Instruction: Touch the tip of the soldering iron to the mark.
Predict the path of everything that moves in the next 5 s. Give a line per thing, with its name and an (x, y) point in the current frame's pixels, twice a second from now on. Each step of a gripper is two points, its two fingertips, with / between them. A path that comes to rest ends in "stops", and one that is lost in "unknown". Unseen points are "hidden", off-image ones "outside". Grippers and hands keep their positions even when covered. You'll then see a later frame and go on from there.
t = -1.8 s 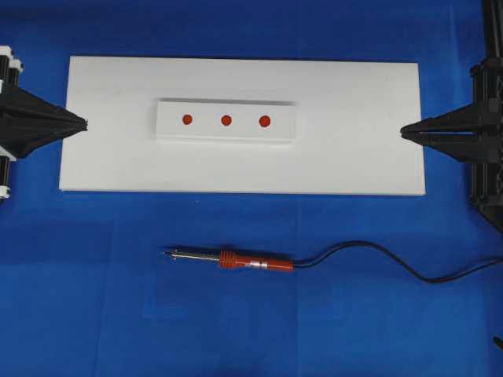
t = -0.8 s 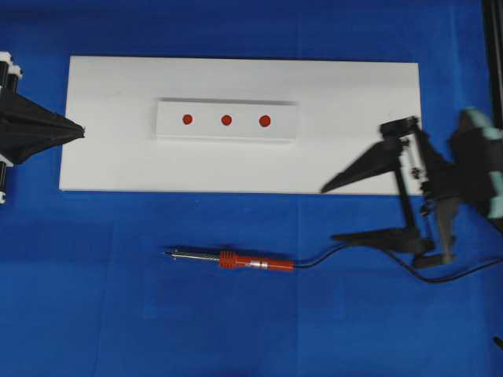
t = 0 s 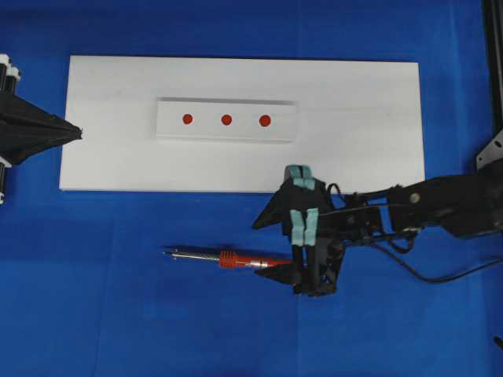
red-handled soldering iron: (233, 260) (233, 260) (231, 255) (236, 254) (248, 261) (249, 209) (250, 160) (252, 122) (254, 100) (263, 103) (270, 107)
robot's right gripper: (257, 278)/(259, 226) (243, 287)/(249, 239) (242, 270)/(244, 251) (246, 266)/(247, 260) (258, 269)/(257, 261) (258, 252)/(257, 244) (257, 157)/(258, 150) (261, 111)/(262, 104) (263, 107)/(264, 100) (281, 111)/(282, 104) (285, 112)/(287, 105)

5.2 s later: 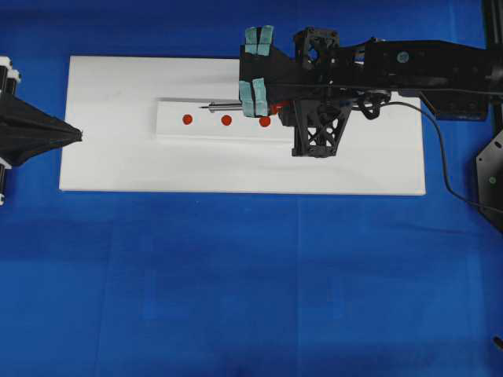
red-handled soldering iron: (270, 107) (268, 112) (252, 122) (252, 116) (252, 116) (253, 115) (254, 111) (260, 101) (274, 98) (294, 100) (313, 102)
robot's right gripper: (286, 112)/(287, 105) (281, 116)/(282, 109) (264, 124)/(265, 118) (264, 120)/(265, 114) (264, 121)/(265, 114) (264, 122)/(265, 116) (268, 110)/(269, 103) (275, 100)/(276, 92) (306, 104)/(307, 97) (326, 107)/(328, 100) (326, 107)/(327, 100)

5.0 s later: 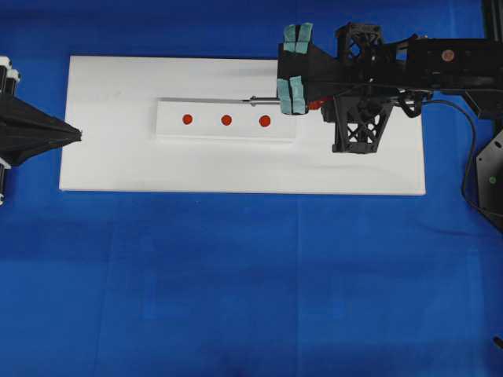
red-handled soldering iron: (313, 102) (299, 115) (293, 121) (293, 119) (292, 119) (293, 118) (294, 116) (293, 89) (302, 90) (336, 96) (343, 102)
robot's right gripper: (326, 107)/(327, 100) (310, 119)/(311, 112) (303, 124)/(304, 118) (304, 123)/(305, 116) (303, 122)/(304, 116) (304, 122)/(304, 115) (305, 121)/(306, 115) (308, 92)/(309, 85) (317, 94)/(318, 86) (356, 102)/(357, 95) (359, 104)/(360, 96)

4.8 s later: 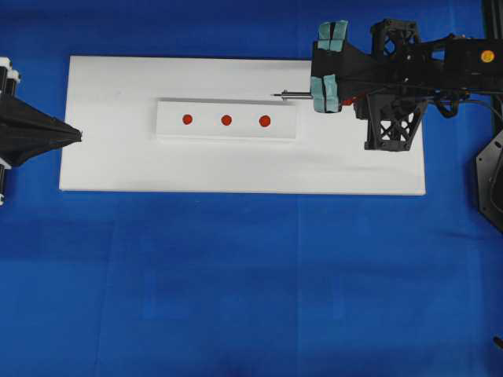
red-handled soldering iron: (347, 97) (338, 109) (330, 120) (328, 123) (328, 123) (329, 123) (329, 123) (332, 122) (335, 114) (337, 122) (337, 199)
robot's right gripper: (359, 103)/(361, 95) (355, 114)/(356, 107) (341, 126)/(342, 120) (340, 127)/(341, 121) (340, 128)/(341, 121) (342, 128)/(343, 122) (342, 128)/(343, 122) (345, 127)/(346, 120) (354, 104)/(355, 97) (350, 126)/(351, 119) (352, 208)/(353, 201)

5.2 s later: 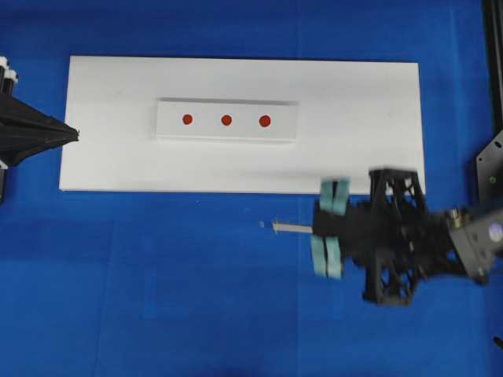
red-handled soldering iron: (340, 232) (329, 246) (271, 241) (250, 248) (229, 254) (223, 262) (222, 265) (225, 263) stops
robot's right gripper: (357, 238)/(359, 230) (346, 251)/(347, 243) (287, 247)/(288, 240) (238, 250)/(239, 242) (241, 248)/(242, 241) (235, 270)/(236, 263) (234, 270)/(235, 264) (232, 288)/(236, 240) (243, 278)/(249, 229) (254, 266)/(261, 213) (244, 180)/(257, 131)

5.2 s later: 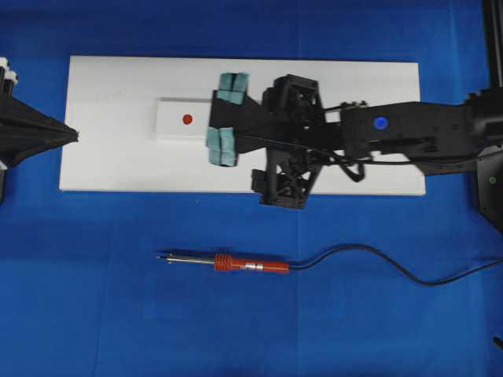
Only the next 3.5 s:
robot's right gripper: (247, 176)/(260, 126) (311, 166)/(324, 113) (404, 154)/(414, 100) (440, 161)/(444, 111) (435, 161)/(439, 112) stops

